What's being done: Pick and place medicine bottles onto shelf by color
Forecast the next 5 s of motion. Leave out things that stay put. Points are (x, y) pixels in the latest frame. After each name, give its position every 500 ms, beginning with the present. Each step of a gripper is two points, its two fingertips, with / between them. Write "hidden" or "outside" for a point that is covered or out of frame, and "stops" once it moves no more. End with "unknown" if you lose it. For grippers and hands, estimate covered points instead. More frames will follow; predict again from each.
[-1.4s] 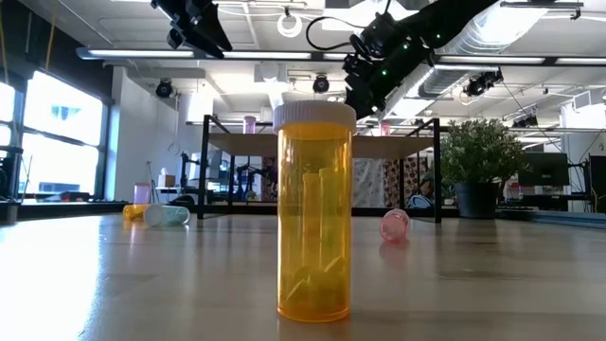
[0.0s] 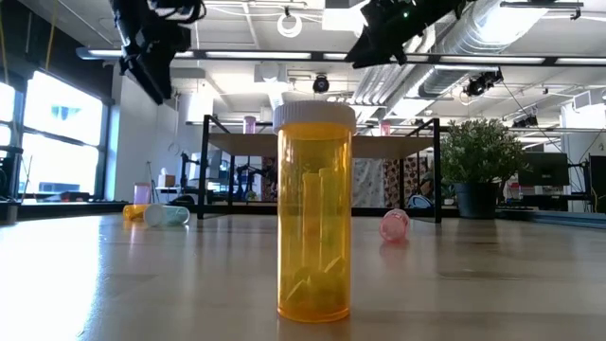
purple pill bottle: (142, 197) (142, 197) (142, 197) (142, 197) (142, 197) (142, 197) (142, 197) (141, 197) (138, 194) (135, 191) (133, 189)
robot's left gripper: (161, 104)/(168, 99) (140, 135)/(137, 133) (131, 146)/(122, 145) (147, 157)/(144, 158) (138, 171)/(142, 169) (141, 176)/(150, 174) (139, 177)/(149, 176) (135, 190)/(145, 191) (136, 192)/(143, 192) (136, 192)/(142, 192) (130, 183)/(136, 183)
robot's right gripper: (345, 61)/(352, 67) (343, 55)/(349, 63) (352, 54)/(359, 59) (376, 40)/(383, 43) (381, 46)/(388, 49) stops

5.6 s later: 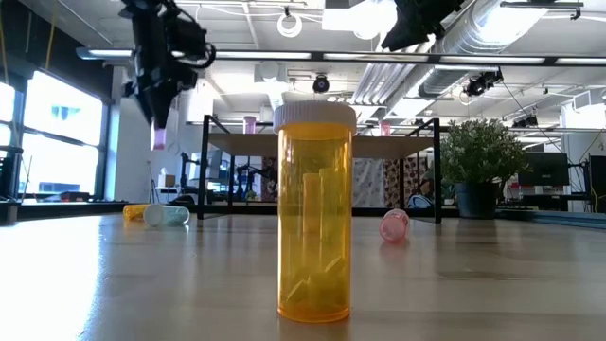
purple pill bottle: (158, 134) (193, 114) (228, 93) (249, 99) (243, 106) (241, 117) (242, 118) stops
robot's left gripper: (156, 128)/(162, 127) (198, 69)/(204, 65) (239, 67)/(245, 63) (245, 95)/(251, 92) (240, 101)/(246, 99) (237, 111)/(243, 110) (236, 112)/(242, 111) (239, 115)/(245, 113) (239, 115)/(246, 113) (240, 118)/(248, 116) (240, 123)/(249, 122)

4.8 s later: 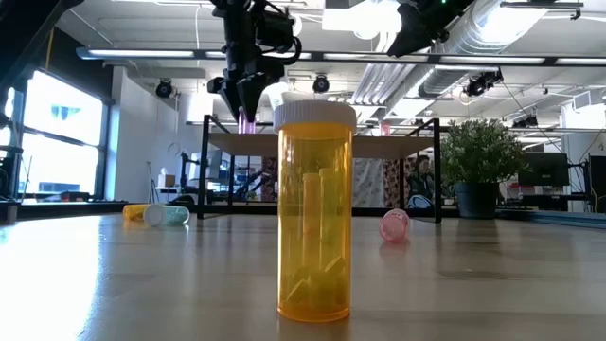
robot's left gripper: (240, 123)/(249, 121) (239, 121)/(248, 119) (239, 116)/(248, 114) (238, 107)/(247, 104) (234, 76)/(242, 72) (248, 62)/(252, 55) (228, 60)/(229, 50) (223, 45)/(222, 33) stops
robot's right gripper: (388, 56)/(395, 58) (388, 56)/(395, 58) (388, 56)/(395, 58) (388, 56)/(395, 58) (386, 58)/(394, 61) (383, 43)/(389, 56) (399, 19)/(402, 40) (395, 31)/(395, 55) (351, 91)/(352, 109) (339, 154)/(342, 164) (330, 187)/(336, 193)

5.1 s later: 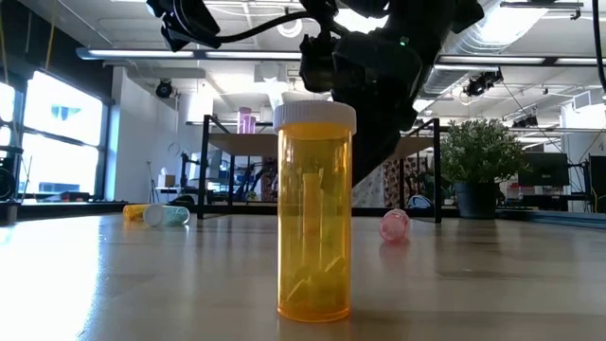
teal pill bottle: (331, 205) (331, 205) (319, 129) (310, 67) (313, 57) (320, 72) hidden hidden hidden hidden hidden
robot's left gripper: (220, 45)/(219, 33) (220, 45)/(219, 33) (221, 50)/(221, 39) (221, 61)/(223, 52) (219, 66)/(222, 59) stops
robot's right gripper: (331, 189)/(336, 195) (331, 191)/(334, 194) (323, 131)/(327, 142) (306, 47)/(310, 59) (314, 43)/(317, 48) (313, 72)/(314, 75) (302, 104)/(303, 106) (299, 113)/(299, 114) stops

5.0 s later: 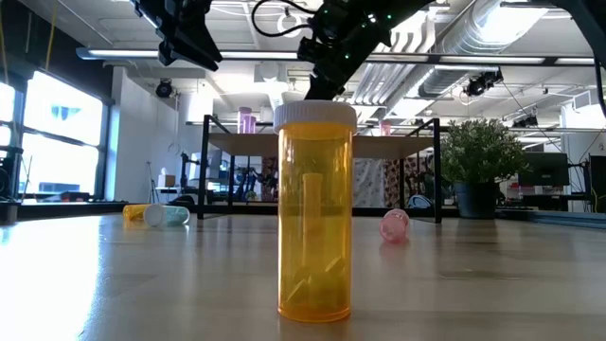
robot's left gripper: (218, 69)/(221, 61) (218, 69)/(221, 61) (217, 69)/(221, 62) (214, 72)/(218, 64) (179, 92)/(184, 84) (138, 115)/(147, 110) (129, 162)/(141, 158) (122, 176)/(140, 172) (126, 194)/(144, 193) (126, 212)/(143, 213) (128, 217)/(139, 218)
robot's right gripper: (298, 116)/(299, 116) (297, 115)/(299, 116) (300, 118)/(302, 118) (304, 114)/(306, 115) (318, 94)/(322, 94) (331, 83)/(334, 84) (333, 85)/(337, 85) (335, 87)/(339, 88) stops

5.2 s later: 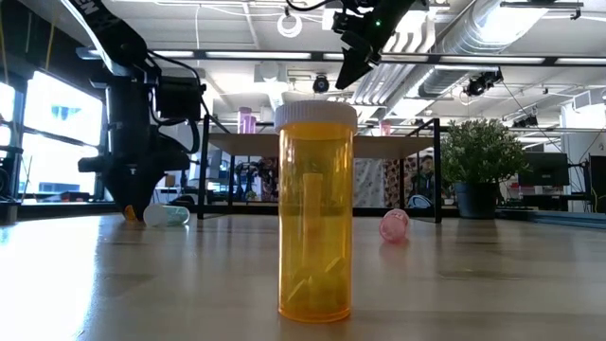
orange pill bottle: (142, 212) (138, 205) (148, 166) (195, 111) (231, 40) (246, 19) (258, 10) (270, 1) (270, 0) (271, 0) (277, 2)
robot's left gripper: (130, 218)/(138, 218) (123, 210)/(131, 210) (132, 175)/(138, 170) (188, 126)/(190, 117) (234, 58)/(232, 46) (248, 1)/outside outside outside outside (278, 3)/outside (277, 18)/(277, 1)
robot's right gripper: (337, 88)/(341, 89) (337, 88)/(340, 89) (325, 77)/(329, 80) (302, 40)/(308, 54) outside outside outside outside outside outside outside

